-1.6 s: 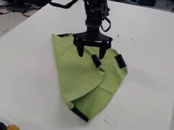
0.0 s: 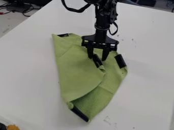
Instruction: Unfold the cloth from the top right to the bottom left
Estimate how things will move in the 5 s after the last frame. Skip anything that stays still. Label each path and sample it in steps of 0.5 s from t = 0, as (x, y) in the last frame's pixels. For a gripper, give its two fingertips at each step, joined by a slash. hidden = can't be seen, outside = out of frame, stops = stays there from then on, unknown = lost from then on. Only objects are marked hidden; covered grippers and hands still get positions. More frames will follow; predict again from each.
green cloth with black tape: (85, 72) (86, 72) (86, 72) (85, 72) (86, 71) (87, 69) (87, 70) (87, 71) (77, 75) (69, 76) (66, 75)
black robot gripper: (91, 58)/(103, 61) (94, 60)/(101, 61) (95, 60)/(99, 61) (94, 58)/(97, 59) (94, 55)/(97, 55) (92, 47)/(95, 47) (74, 45)/(78, 45) (56, 44)/(60, 43) (32, 51)/(35, 50) (20, 61)/(23, 60) (17, 67)/(21, 66)

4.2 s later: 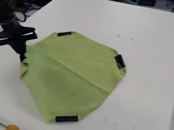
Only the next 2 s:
green cloth with black tape: (71, 77) (68, 75) (65, 75) (63, 75) (61, 76)
black robot gripper: (21, 55)/(24, 54) (19, 65)/(22, 64) (16, 67)/(20, 66) (10, 67)/(15, 64) (3, 66)/(11, 62)

